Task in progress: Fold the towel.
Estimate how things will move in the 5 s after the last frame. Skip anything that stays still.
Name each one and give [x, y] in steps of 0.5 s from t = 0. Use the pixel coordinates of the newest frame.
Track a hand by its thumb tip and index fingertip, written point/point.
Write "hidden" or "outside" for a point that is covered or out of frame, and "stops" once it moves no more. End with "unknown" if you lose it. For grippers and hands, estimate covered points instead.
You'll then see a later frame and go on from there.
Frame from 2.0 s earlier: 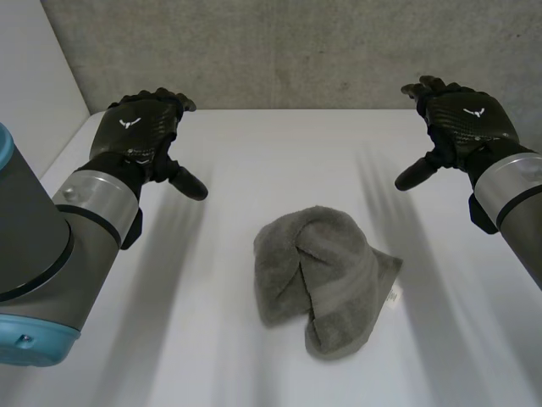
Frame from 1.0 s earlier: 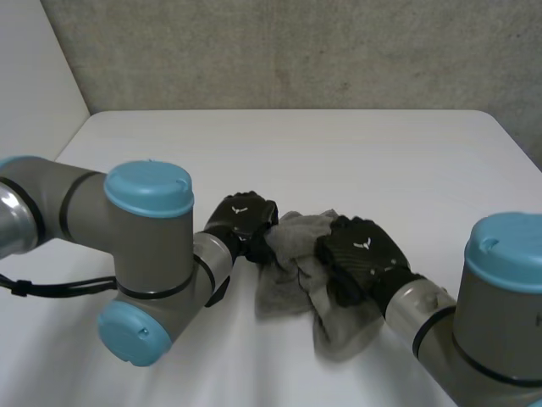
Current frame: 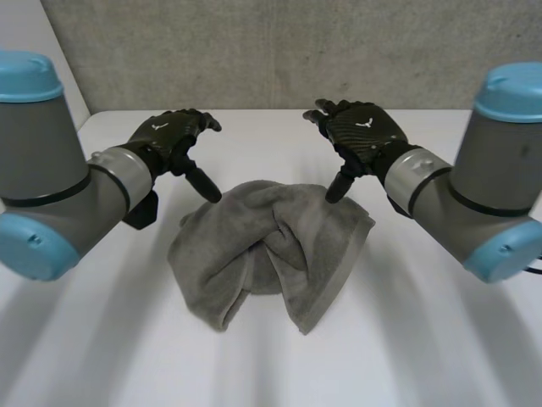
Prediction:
gray towel: [271, 245] [271, 245] [268, 239] [276, 234] [306, 243] [319, 246] [319, 246] [319, 246] [319, 244] [318, 243] [311, 244]
left robot hand: [217, 198]/[218, 128] [218, 278]/[216, 205] [231, 308]/[216, 239] [242, 303]/[225, 230] [243, 302]/[231, 225] [260, 294]/[256, 212] [260, 325]/[269, 245] [261, 326]/[276, 261] [255, 312]/[273, 254] [245, 319]/[265, 255] [237, 305]/[255, 244]
right robot hand: [331, 198]/[306, 115] [326, 268]/[292, 196] [315, 263]/[297, 213] [358, 211]/[353, 151] [404, 187]/[407, 115] [393, 230]/[367, 143] [362, 298]/[320, 216] [349, 326]/[304, 249] [349, 325]/[305, 248] [351, 323]/[307, 247] [347, 309]/[309, 233]

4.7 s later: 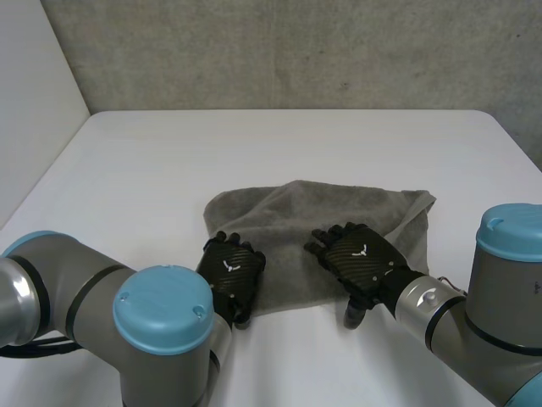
gray towel: [318, 243] [306, 244] [294, 245] [284, 245] [284, 245] [284, 245] [281, 245] [276, 243] [277, 241] [294, 230] [309, 217]
left robot hand: [242, 325]/[263, 259] [233, 292]/[250, 234] [224, 259]/[238, 210] [215, 240]/[228, 191] [208, 267]/[221, 196] [205, 276]/[216, 202] [203, 276]/[214, 203] [199, 273]/[210, 201] [200, 276]/[207, 208] [206, 286]/[203, 222] [207, 293]/[202, 231]
right robot hand: [351, 323]/[307, 247] [345, 300]/[310, 224] [339, 277]/[313, 201] [338, 269]/[319, 193] [354, 305]/[332, 240] [362, 314]/[342, 267] [371, 297]/[350, 262] [384, 260]/[365, 229] [404, 227]/[388, 198] [439, 187]/[427, 161] [462, 155]/[453, 130]

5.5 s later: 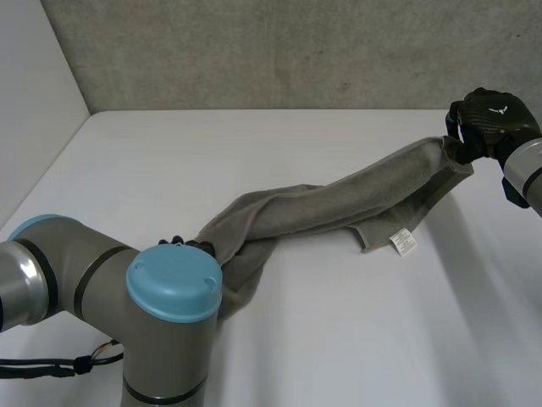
gray towel: [309, 219] [292, 225] [276, 227] [285, 145] [297, 94] [289, 203] [294, 209] [299, 234] [290, 232] stops
left robot hand: [203, 305]/[212, 253] [173, 219]/[172, 182] [141, 189]/[150, 161] [140, 181]/[153, 158] outside [149, 223]/[163, 192] [135, 223]/[151, 189] [135, 266]/[155, 230] [119, 243]/[136, 206] [139, 222]/[154, 195] [152, 215]/[166, 190]
right robot hand: [461, 158]/[452, 134] [454, 162]/[440, 139] [459, 181]/[432, 159] [451, 198]/[426, 176] outside [438, 227]/[413, 203] [488, 221]/[461, 191] [496, 249]/[466, 220] [512, 224]/[481, 195] [460, 191]/[435, 166] [436, 185]/[414, 161]

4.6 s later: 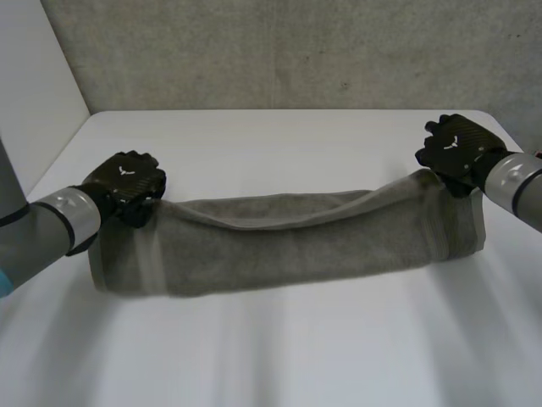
gray towel: [290, 237] [292, 234] [293, 230] [295, 230] [296, 231] [296, 231] [296, 231] [298, 231] [377, 237] [349, 238] [321, 239]
left robot hand: [146, 220]/[159, 195] [154, 214]/[167, 188] [163, 209]/[175, 182] [159, 220]/[173, 180] [153, 234]/[167, 180] [147, 249]/[162, 179] [150, 255]/[165, 187] [149, 255]/[164, 187] [148, 257]/[163, 185] [146, 255]/[162, 183] [144, 252]/[160, 180]
right robot hand: [446, 185]/[422, 161] [434, 184]/[412, 161] [421, 184]/[403, 161] [438, 207]/[418, 174] [462, 236]/[439, 191] [487, 265]/[461, 207] [475, 261]/[454, 217] [476, 247]/[458, 218] outside outside outside

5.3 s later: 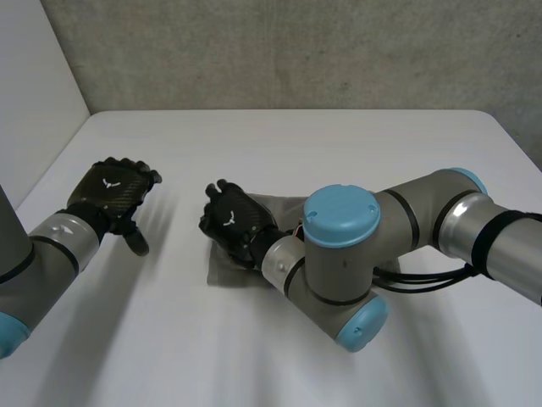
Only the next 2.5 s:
gray towel: [304, 240] [304, 240] [304, 240] [312, 241] [350, 246] [368, 244]
left robot hand: [142, 251]/[158, 179] [180, 251]/[197, 178] [218, 250]/[236, 178] [228, 286]/[244, 220] [230, 293]/[246, 223] [227, 270]/[242, 194]
right robot hand: [237, 259]/[204, 226] [315, 270]/[291, 223] [394, 281]/[379, 219] [406, 273]/[389, 235] [436, 237]/[422, 204] [408, 210]/[384, 168]

